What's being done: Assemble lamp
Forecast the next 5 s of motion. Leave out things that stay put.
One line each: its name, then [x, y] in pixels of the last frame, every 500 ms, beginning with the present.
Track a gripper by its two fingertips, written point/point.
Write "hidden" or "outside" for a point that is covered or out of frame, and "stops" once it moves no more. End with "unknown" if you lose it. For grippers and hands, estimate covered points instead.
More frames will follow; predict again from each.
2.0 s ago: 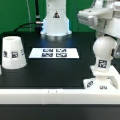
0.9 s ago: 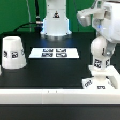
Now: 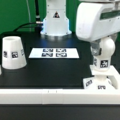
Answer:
white lamp bulb: [103, 53] [103, 52] [104, 53] [103, 53] [103, 53] [104, 53] [103, 53] [97, 52] stops
white lamp base: [101, 82] [101, 82] [102, 83] [102, 84] [102, 84] [101, 83] [97, 81] [94, 82] stops
gripper: [98, 54]/[109, 49] [95, 53]/[113, 50] [93, 52]/[115, 51] [92, 52]/[115, 52] [92, 51]/[114, 53] [97, 50]/[113, 55] [101, 48]/[110, 55] [103, 47]/[113, 55] [101, 38]/outside [99, 38]/[119, 42] [82, 38]/[107, 37]

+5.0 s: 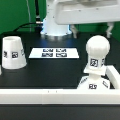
white conical lamp shade: [13, 53] [13, 53] [13, 53] [13, 53] [13, 53] [13, 53] [13, 53] [14, 53] [17, 53] [26, 52] [48, 41]
gripper: [82, 38]/[107, 37] [68, 36]/[91, 35] [55, 33]/[77, 33] [36, 32]/[57, 31] [33, 32]/[54, 30] [15, 32]/[36, 30] [15, 40]/[35, 38] [16, 44]/[34, 42] [23, 43]/[27, 43] [29, 42]/[30, 42] [54, 33]/[56, 33]

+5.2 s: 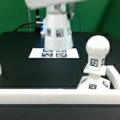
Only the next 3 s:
white conical lamp shade: [58, 32] [62, 25] [81, 14] [95, 23] [96, 41] [94, 53] [95, 56]
gripper: [65, 21]/[67, 20] [72, 8]/[74, 7] outside [112, 2]/[114, 2] [107, 27]/[109, 27] [104, 32]/[109, 31] [90, 17]/[116, 13]

